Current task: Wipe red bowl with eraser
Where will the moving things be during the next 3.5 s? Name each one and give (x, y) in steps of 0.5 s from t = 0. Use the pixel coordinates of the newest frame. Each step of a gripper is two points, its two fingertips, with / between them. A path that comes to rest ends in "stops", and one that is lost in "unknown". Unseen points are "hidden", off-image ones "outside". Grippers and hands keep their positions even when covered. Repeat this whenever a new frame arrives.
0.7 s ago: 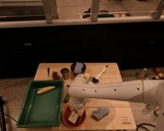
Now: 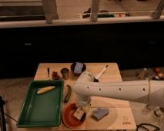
beige and black eraser: (80, 114) (78, 116) (75, 118) (73, 121) (79, 119) (79, 112) (72, 112) (71, 116)
robot's right gripper: (82, 111)/(81, 110) (77, 107)/(75, 106) (70, 109)/(69, 109) (74, 116)/(73, 116) (81, 115)/(80, 115) (81, 108)/(80, 108) (73, 107)/(72, 107) (71, 113)/(70, 113)

